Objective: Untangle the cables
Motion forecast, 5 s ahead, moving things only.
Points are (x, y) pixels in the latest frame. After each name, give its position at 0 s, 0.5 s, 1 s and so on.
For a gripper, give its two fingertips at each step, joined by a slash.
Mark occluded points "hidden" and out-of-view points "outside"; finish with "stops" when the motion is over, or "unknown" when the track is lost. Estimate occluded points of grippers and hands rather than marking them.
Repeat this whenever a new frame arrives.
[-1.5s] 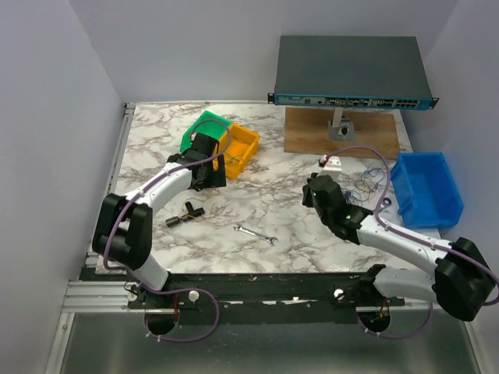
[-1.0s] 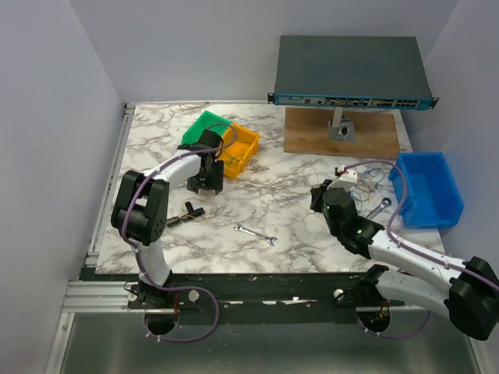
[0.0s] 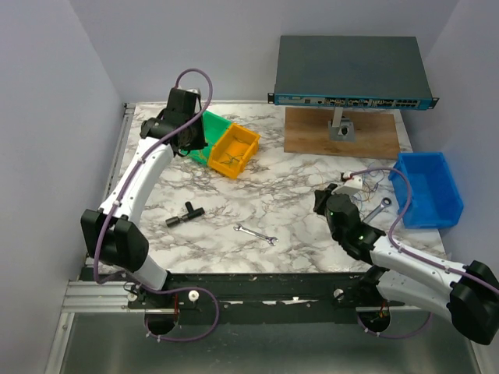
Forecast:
thin yellow cable: (199, 158) (198, 143) (198, 128) (208, 135) stops
thin yellow cable: (332, 195) (332, 196) (332, 198) (332, 198) (332, 198) (332, 198) (318, 208) (301, 216) (302, 216) stops
thin yellow cable: (364, 185) (364, 185) (364, 185) (364, 185) (364, 185) (364, 185) (363, 186) (359, 186) hidden (343, 199) (342, 199)
thin blue cable: (363, 186) (363, 186) (363, 186) (363, 186) (363, 186) (363, 186) (362, 188) (356, 197) (350, 210) (346, 208) (343, 206)
thin purple cable: (363, 192) (363, 192) (363, 192) (363, 192) (363, 192) (363, 192) (363, 192) (363, 192) hidden (348, 205) (346, 205)
thin black cable: (372, 179) (372, 179) (372, 179) (372, 179) (372, 179) (372, 179) (371, 180) (370, 181) hidden (339, 201) (338, 200)
robot's left gripper: (201, 145)/(201, 145) (189, 104)/(189, 104) (191, 104)/(191, 104) (207, 130)/(207, 130) (216, 130)/(216, 130) (207, 135)/(212, 133) (200, 129)/(215, 122) (223, 170)/(241, 168) (270, 183)/(287, 186) (297, 193)/(312, 196) (309, 197)/(321, 197)
robot's right gripper: (318, 190)/(318, 190) (322, 193)/(322, 193) (321, 193)/(321, 193) (321, 192)/(321, 192) (323, 190)/(323, 190) (322, 192)/(322, 192) (283, 190)/(283, 190) (279, 186)/(303, 186) (327, 191)/(352, 203) (341, 191)/(358, 203) (344, 192)/(348, 194)

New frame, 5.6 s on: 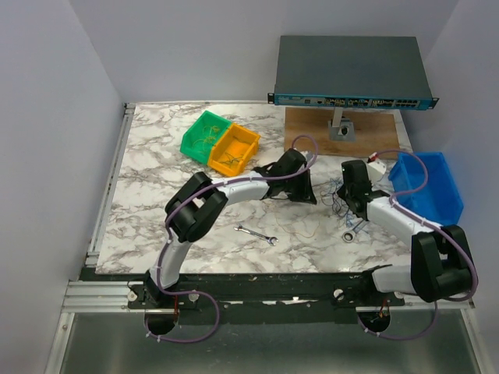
thin yellow cable: (299, 220) (287, 180) (248, 171) (217, 181) (223, 183) (216, 182) (212, 182) (208, 179) (222, 189) (225, 194) (227, 212)
thin yellow cable: (342, 199) (348, 194) (349, 201) (342, 210) (339, 210) (336, 210) (334, 210) (334, 210) (334, 210) (334, 210) hidden
thin blue cable: (342, 203) (336, 195) (318, 197) (294, 209) (293, 212) (293, 212) (294, 214) (298, 213) stops
thin purple cable: (346, 205) (352, 197) (360, 204) (365, 208) (360, 211) hidden hidden hidden hidden hidden (363, 210)
thin black cable: (336, 199) (338, 186) (331, 193) (328, 209) (331, 209) (327, 208) hidden (324, 208) stops
robot's left gripper: (315, 201)/(315, 201) (274, 156)/(274, 156) (227, 147)/(228, 147) (186, 144)/(186, 144) (206, 137)/(206, 137) (205, 124)/(205, 124) (202, 127)/(203, 127) (193, 127)/(193, 127) (223, 127)/(223, 127) (202, 154)/(202, 154) (202, 204)/(202, 204)
robot's right gripper: (346, 190)/(348, 191) (365, 191)/(366, 192) (380, 203)/(381, 204) (391, 198)/(392, 202) (328, 178)/(348, 185) (264, 203)/(283, 195) (262, 197)/(262, 197) (330, 185)/(331, 185) (302, 176)/(323, 178) (299, 179)/(320, 179) (296, 185)/(314, 184)

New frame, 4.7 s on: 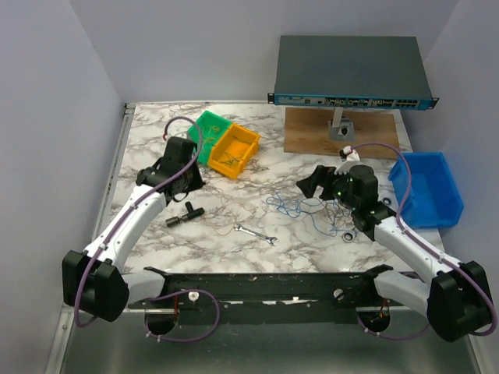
thin yellow cable: (226, 209) (228, 213) (226, 214) (226, 214) (227, 214) (228, 208) (229, 198) (227, 198) (225, 197) (221, 195) (215, 192)
robot's left gripper: (201, 182)/(201, 182) (205, 212)/(205, 212) (202, 225)/(210, 221) (200, 230)/(219, 214) (210, 232)/(222, 211) (208, 218)/(221, 196) (212, 206)/(233, 191) (221, 199)/(222, 199) (215, 191)/(215, 191) (196, 196)/(223, 191) (193, 191)/(217, 186)
robot's right gripper: (298, 182)/(318, 181) (279, 197)/(297, 192) (241, 201)/(259, 190) (237, 200)/(254, 191) (243, 197)/(262, 189) (254, 190)/(274, 184) (260, 187)/(281, 182) (262, 185)/(283, 181) (258, 186)/(279, 181) (245, 193)/(263, 187) (241, 199)/(259, 194)

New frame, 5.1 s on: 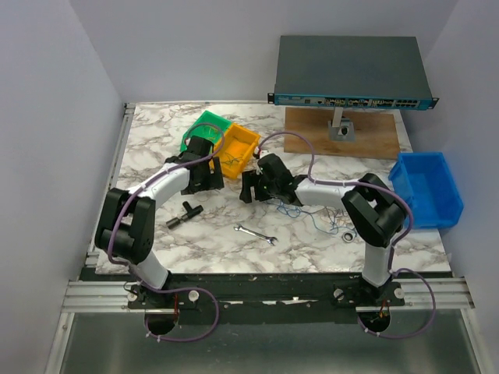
thin yellow cable: (214, 192) (214, 189) (217, 188) (220, 187) (225, 183) (224, 177) (222, 172) (213, 153) (204, 138) (202, 132) (205, 140)
robot's left gripper: (195, 191)/(218, 187) (204, 185)/(216, 184) (206, 181)/(214, 181) (192, 181)/(209, 179) (187, 175)/(212, 169) (207, 174)/(224, 158) (219, 161)/(220, 161) (212, 143)/(212, 143) (190, 106)/(190, 106) (187, 82)/(187, 82) (194, 107)/(194, 107)
robot's right gripper: (240, 198)/(257, 194) (238, 196)/(246, 195) (235, 196)/(235, 196) (235, 194)/(235, 194) (227, 180)/(227, 180) (226, 176)/(226, 176) (229, 182)/(229, 182) (231, 184)/(248, 179) (253, 177)/(271, 172) (262, 173)/(281, 169) (268, 172)/(287, 168)

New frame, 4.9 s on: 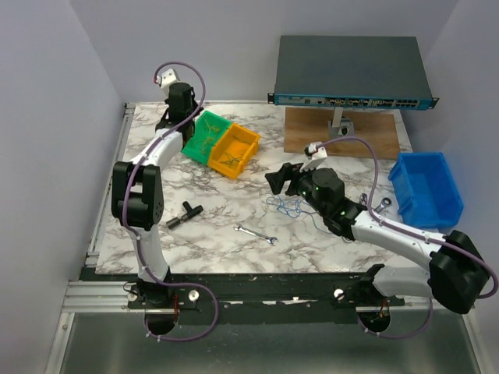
green bin: (205, 136) (205, 136) (213, 140) (220, 148) (221, 150) (221, 150) (221, 150) (221, 150) (219, 150) (214, 150) (213, 150)
orange bin: (234, 150) (234, 150) (240, 157) (251, 159) (253, 160) (253, 160) (253, 160) (253, 160) (252, 158) (247, 155) (246, 154)
thin green cable: (232, 159) (232, 159) (237, 165) (248, 168) (251, 169) (251, 169) (251, 169) (251, 169) (250, 167) (246, 164) (246, 164)
thin yellow cable: (211, 135) (211, 135) (214, 140) (219, 148) (222, 150) (222, 150) (222, 150) (222, 150) (219, 151) (215, 149) hidden
thin yellow cable: (205, 139) (205, 143) (207, 145) (214, 156) (218, 158) (218, 157) (219, 156) (220, 154) (218, 157) (212, 156) (211, 156)
robot's left gripper: (192, 102)/(192, 102) (211, 123)/(211, 123) (227, 141)/(227, 141) (225, 161)/(229, 159) (217, 138)/(232, 133) (202, 171)/(225, 162) (217, 162)/(222, 158) (222, 139)/(223, 139) (223, 151)/(224, 151) (211, 160)/(222, 156) (216, 142)/(238, 136)
robot's right gripper: (267, 173)/(286, 169) (272, 169)/(291, 166) (275, 167)/(294, 164) (277, 166)/(296, 163) (280, 167)/(299, 165) (282, 174)/(300, 171) (286, 173)/(304, 171) (285, 177)/(303, 175) (287, 186)/(306, 184) (291, 199)/(311, 199) (303, 197)/(326, 203)

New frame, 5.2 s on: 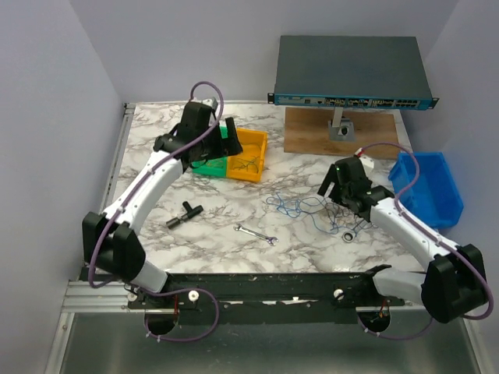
thin yellow cable: (334, 210) (338, 210) (338, 210) (338, 210) (339, 205) (335, 185) (334, 155) (332, 144) (337, 140) (362, 129) (348, 131)
thin blue cable: (301, 212) (301, 212) (301, 212) (301, 212) (302, 212) (306, 210) (310, 208) (307, 208) (305, 209) (306, 210) (309, 211)
thin purple cable: (363, 210) (363, 210) (363, 210) (363, 212) (360, 213) (353, 210) (349, 210) stops
thin black cable: (327, 206) (327, 203) (327, 203) (327, 203) (327, 202) (325, 196) (321, 180) (318, 171) (322, 168) (308, 178) (307, 185)
robot's left gripper: (216, 154)/(241, 149) (206, 193)/(229, 187) (213, 189)/(234, 191) (219, 189)/(239, 195) (223, 189)/(243, 196) (260, 198)/(277, 212) (277, 193)/(294, 208) (300, 185)/(316, 199) (318, 190)/(323, 193) (305, 196)/(305, 196) (294, 201)/(303, 202)
robot's right gripper: (323, 189)/(345, 199) (343, 178)/(364, 191) (349, 177)/(365, 185) (347, 181)/(368, 190) (352, 191)/(352, 191) (334, 167)/(334, 167) (340, 121)/(340, 121) (333, 116)/(333, 116) (338, 105)/(338, 105) (366, 85)/(366, 85) (362, 85)/(362, 85)

